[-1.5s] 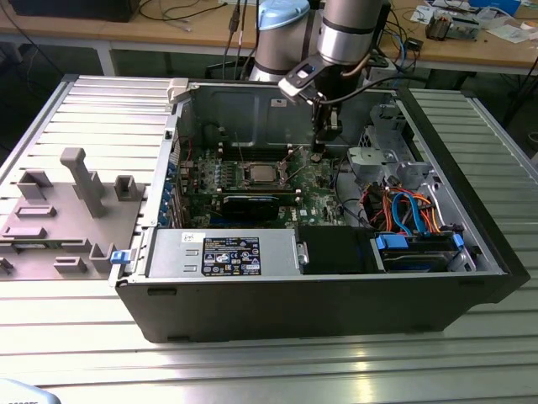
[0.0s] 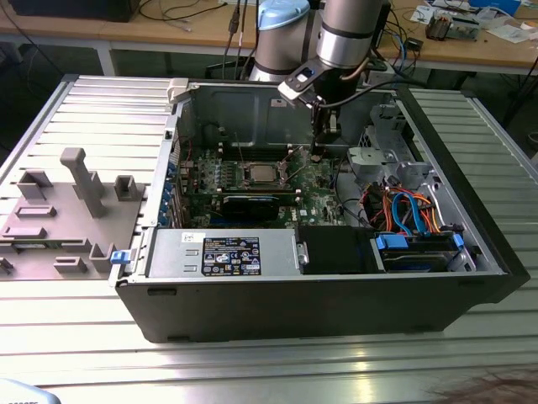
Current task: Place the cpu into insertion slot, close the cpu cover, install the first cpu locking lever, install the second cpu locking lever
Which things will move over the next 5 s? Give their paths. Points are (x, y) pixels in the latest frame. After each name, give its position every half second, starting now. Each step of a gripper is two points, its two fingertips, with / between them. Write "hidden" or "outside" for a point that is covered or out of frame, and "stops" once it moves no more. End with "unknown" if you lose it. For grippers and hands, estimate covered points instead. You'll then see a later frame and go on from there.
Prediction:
metal CPU socket cover: (293, 164) (293, 164) (293, 164) (293, 164) (293, 164) (293, 164) (293, 164) (291, 164) (288, 163) (285, 163) (281, 163)
gripper: (316, 153)/(316, 153) (316, 154)/(315, 154) (315, 154)/(315, 154) (315, 155)/(315, 154) (315, 155)/(315, 155) (315, 156)/(315, 156) (313, 158)/(313, 158) (308, 158)/(308, 158) (303, 158)/(303, 158) (298, 158)/(298, 158) (294, 158)/(294, 158)

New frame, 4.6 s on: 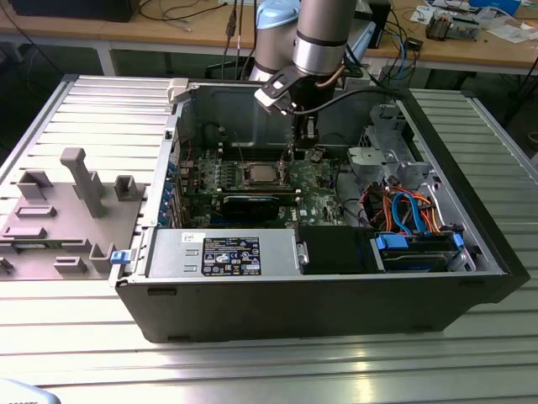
metal CPU socket cover: (284, 162) (281, 163) (277, 164) (273, 165) (270, 168) (266, 172) stops
gripper: (297, 158)/(297, 158) (293, 158)/(293, 158) (291, 158)/(290, 158) (287, 158)/(287, 158) (286, 158)/(286, 158) (284, 158)/(284, 158) (283, 158)/(283, 158) (281, 158)/(281, 158) stops

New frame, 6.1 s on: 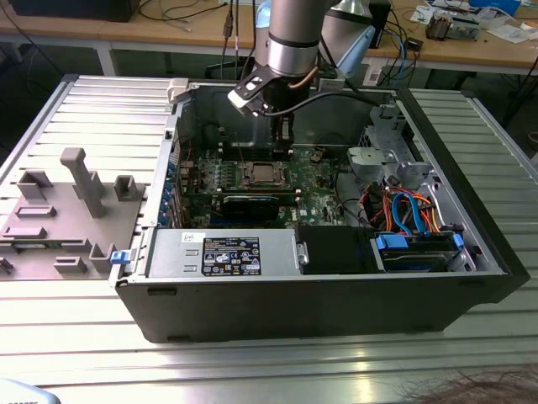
gripper: (276, 159)/(276, 159) (275, 159)/(275, 159) (274, 159)/(274, 159) (273, 159)/(273, 159) (272, 160)/(272, 159) (269, 160)/(269, 160) (269, 160)/(269, 160) stops

